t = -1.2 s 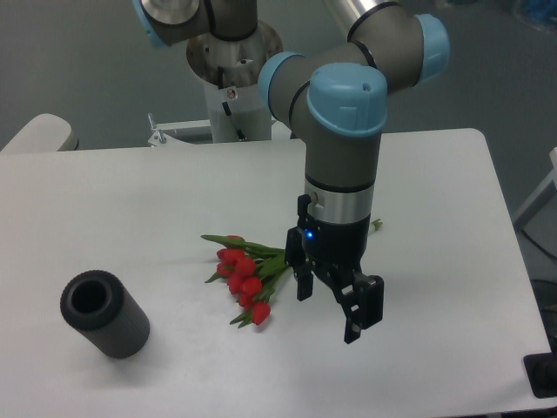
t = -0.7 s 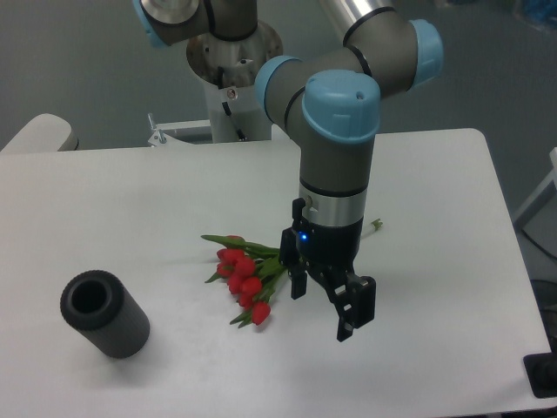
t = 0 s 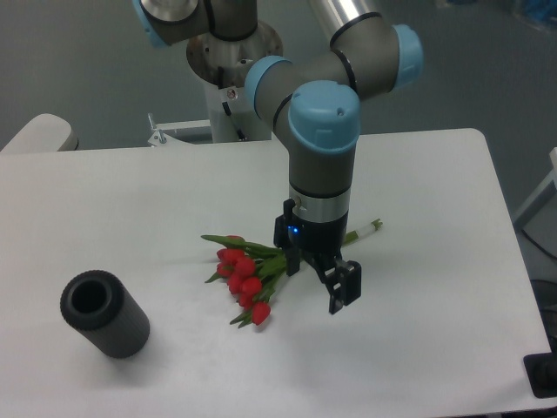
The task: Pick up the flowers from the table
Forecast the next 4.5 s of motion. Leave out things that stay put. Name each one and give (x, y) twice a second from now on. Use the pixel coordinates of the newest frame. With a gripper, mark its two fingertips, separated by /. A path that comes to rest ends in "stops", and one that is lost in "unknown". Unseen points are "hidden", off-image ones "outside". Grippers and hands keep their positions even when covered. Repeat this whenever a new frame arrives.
bunch of red tulips: (270, 268) (270, 268) (270, 268) (270, 268) (270, 268) (270, 268) (270, 270) (271, 272) (249, 288) (236, 289)
gripper: (328, 312)/(288, 276) (334, 280)/(299, 247) (321, 272)/(289, 239) (308, 268)/(280, 235) (298, 275)/(271, 241) (287, 278)/(262, 244) (281, 276)/(266, 256) (282, 275)/(271, 259) (270, 307)/(257, 289) (252, 319)/(236, 300)

